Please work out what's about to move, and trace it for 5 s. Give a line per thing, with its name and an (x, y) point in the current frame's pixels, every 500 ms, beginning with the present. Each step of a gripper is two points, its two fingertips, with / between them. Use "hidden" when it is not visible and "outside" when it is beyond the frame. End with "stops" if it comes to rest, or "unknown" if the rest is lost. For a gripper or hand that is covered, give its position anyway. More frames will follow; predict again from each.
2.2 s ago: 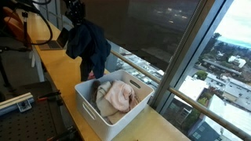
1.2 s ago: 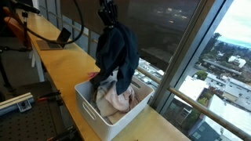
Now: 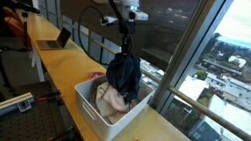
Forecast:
dark navy garment: (124, 77) (121, 84) (123, 84) (125, 84) stops
bright pink cloth: (97, 78) (97, 78) (97, 78) (97, 78) (97, 78) (97, 78) (97, 78) (96, 78) (93, 79) (99, 72) (111, 60)
gripper: (125, 59)/(125, 59) (120, 61)/(120, 59) (116, 41)/(116, 39) (102, 55)/(102, 52) (95, 68)/(95, 64) (94, 82)/(94, 77) (96, 85)/(96, 80) (92, 89)/(93, 85) (89, 88)/(89, 86) (95, 73)/(95, 73) (111, 52)/(111, 52)

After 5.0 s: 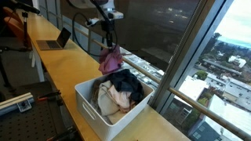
bright pink cloth: (111, 60) (117, 68) (117, 84) (116, 90) stops
gripper: (111, 52)/(111, 52) (124, 51)/(124, 50) (115, 75)/(116, 72) (115, 60)/(116, 55) (100, 55)/(101, 52) (92, 66)/(93, 63) (96, 75)/(98, 74) (97, 77)/(100, 76) (103, 77)/(106, 76) (102, 81)/(104, 79) (101, 85)/(104, 83)

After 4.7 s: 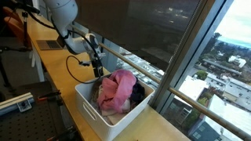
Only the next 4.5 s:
bright pink cloth: (117, 90) (117, 90) (117, 90) (117, 90) (117, 90) (117, 93) (115, 97) (114, 100) stops
red and green plush toy: hidden hidden hidden (108, 74) (112, 61) (111, 70) (106, 84) (101, 92) (97, 93) (95, 94)
gripper: (101, 82)/(104, 81) (101, 87)/(104, 85) (103, 88)/(104, 87) (106, 74)/(107, 74) (111, 59)/(112, 58) (112, 66)/(113, 66) (103, 92)/(105, 91) (95, 100)/(98, 97) (93, 78)/(100, 74) (81, 53)/(88, 47)

